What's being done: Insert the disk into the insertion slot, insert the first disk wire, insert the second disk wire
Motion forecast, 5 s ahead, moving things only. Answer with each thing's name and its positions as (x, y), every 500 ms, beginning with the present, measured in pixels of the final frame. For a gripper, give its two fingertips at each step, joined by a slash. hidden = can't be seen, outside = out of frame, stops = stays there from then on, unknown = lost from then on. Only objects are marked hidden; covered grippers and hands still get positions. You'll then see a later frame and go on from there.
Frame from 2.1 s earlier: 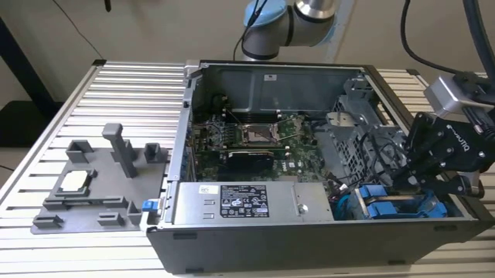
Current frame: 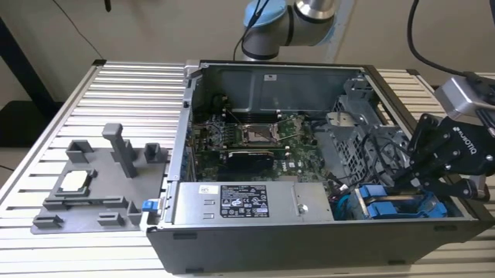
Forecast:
gripper: (399, 182)/(401, 186) (399, 182)/(401, 186) (399, 180)/(402, 186) (404, 173)/(407, 181) (409, 170)/(413, 178) (417, 170)/(421, 178) (424, 166)/(428, 174) (428, 158)/(432, 166) (428, 155)/(432, 163) (427, 157)/(432, 165) (426, 153)/(438, 170)

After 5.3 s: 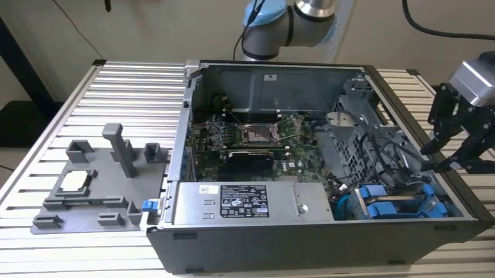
gripper: (427, 153)/(439, 169) (427, 152)/(439, 168) (424, 153)/(437, 168) (422, 155)/(435, 170) (423, 158)/(432, 168) (424, 158)/(433, 168) (426, 157)/(434, 167) (425, 158)/(434, 168) (427, 161)/(432, 166) (429, 164)/(434, 169) (429, 167)/(434, 172)

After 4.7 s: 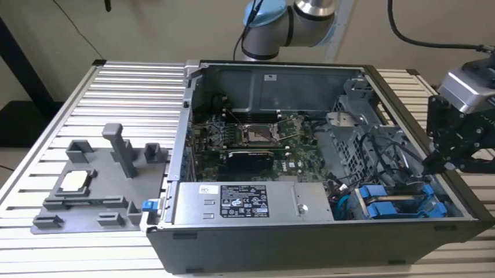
gripper: (430, 165)/(434, 171) (428, 167)/(433, 172) (424, 168)/(429, 173) (421, 169)/(426, 175) (420, 172)/(424, 177) (419, 174)/(423, 179) (419, 175)/(422, 180) (416, 177)/(419, 182) (415, 180)/(418, 185) stops

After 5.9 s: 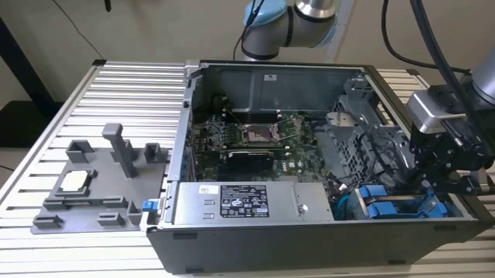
black disk cable: (378, 148) (375, 147) (371, 146) (367, 145) (363, 145) stops
gripper: (412, 181)/(415, 187) (411, 183)/(414, 188) (410, 182)/(414, 188) (411, 178)/(417, 188) (415, 173)/(422, 183) (422, 166)/(429, 176) (425, 163)/(432, 173) (421, 160)/(428, 170) (413, 155)/(420, 165) (403, 150)/(409, 159) (398, 146)/(404, 155)

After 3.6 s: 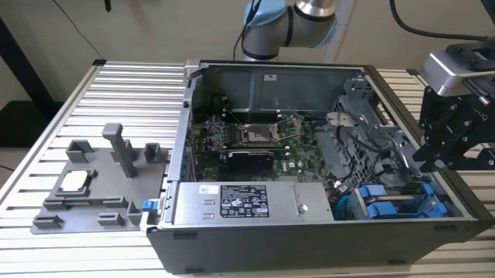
gripper: (419, 159)/(426, 169) (411, 154)/(417, 164) (401, 149)/(407, 158) (397, 146)/(402, 155) (389, 147)/(395, 156) (380, 148)/(385, 158) (373, 147)/(378, 156) (376, 148)/(381, 157) (376, 149)/(382, 158) (378, 152)/(380, 156) (381, 154)/(383, 157)

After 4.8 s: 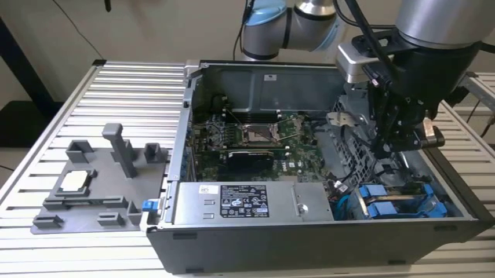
black disk cable: (361, 143) (364, 144) (367, 145) (370, 147) (372, 147) (373, 148) stops
gripper: (378, 152)/(381, 156) (384, 158)/(386, 161) (390, 166)/(392, 170) (398, 172)/(401, 176) (403, 174)/(406, 177) (402, 175)/(404, 179) (400, 177)/(402, 181) (397, 179)/(399, 183) stops

